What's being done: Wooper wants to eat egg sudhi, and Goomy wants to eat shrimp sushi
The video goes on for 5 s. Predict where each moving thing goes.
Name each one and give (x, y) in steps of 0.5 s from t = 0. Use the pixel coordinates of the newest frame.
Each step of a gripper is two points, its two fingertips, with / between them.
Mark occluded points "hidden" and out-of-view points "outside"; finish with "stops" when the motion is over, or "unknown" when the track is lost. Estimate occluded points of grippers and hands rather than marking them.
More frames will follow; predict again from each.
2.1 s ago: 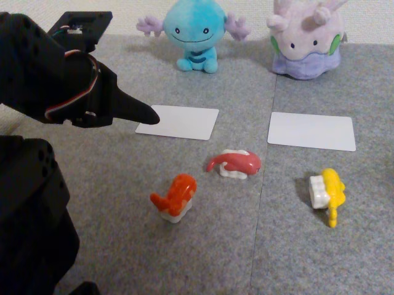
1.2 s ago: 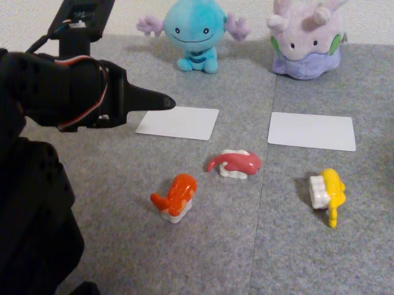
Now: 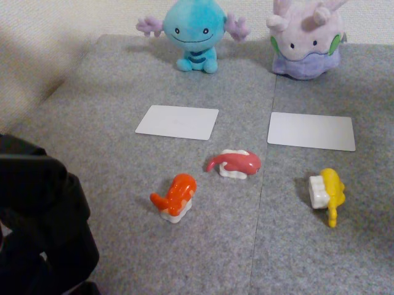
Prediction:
yellow egg sushi toy: (328, 193) (328, 193) (328, 193) (328, 193) (328, 193) (327, 193) (325, 193) (321, 188) (318, 182) (318, 174) (328, 177)
gripper: outside (219, 59)/(284, 52) (264, 94)/(330, 83) (266, 162)/(326, 156) (286, 177)/(345, 179) (287, 189)/(340, 196) (294, 191)/(329, 196) (302, 196)/(332, 200) (308, 190)/(308, 190) (291, 179)/(324, 180) (302, 182)/(333, 178)

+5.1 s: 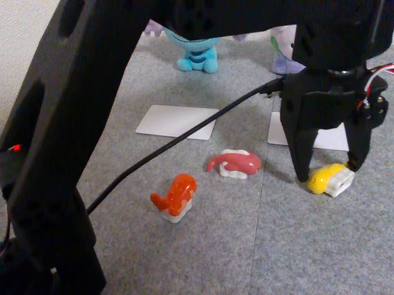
yellow egg sushi toy: (331, 179) (331, 179) (332, 179) (331, 180) (329, 180) (320, 180) (290, 120) (200, 61) (178, 75) (175, 107) (174, 119)
gripper: (304, 183)/(335, 179) (304, 184)/(371, 201) (309, 172)/(368, 201) (304, 159)/(354, 182) (309, 175)/(346, 194) (310, 174)/(320, 179) (289, 129)/(296, 132) (186, 52)/(192, 53) (166, 94)/(171, 95) (167, 118)/(176, 119) (161, 103)/(197, 107)

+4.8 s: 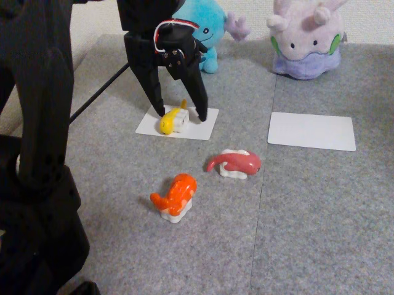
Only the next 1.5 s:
gripper: (165, 118)/(191, 122) (150, 60)/(192, 63) (127, 105)/(175, 109) (159, 179)/(209, 185)

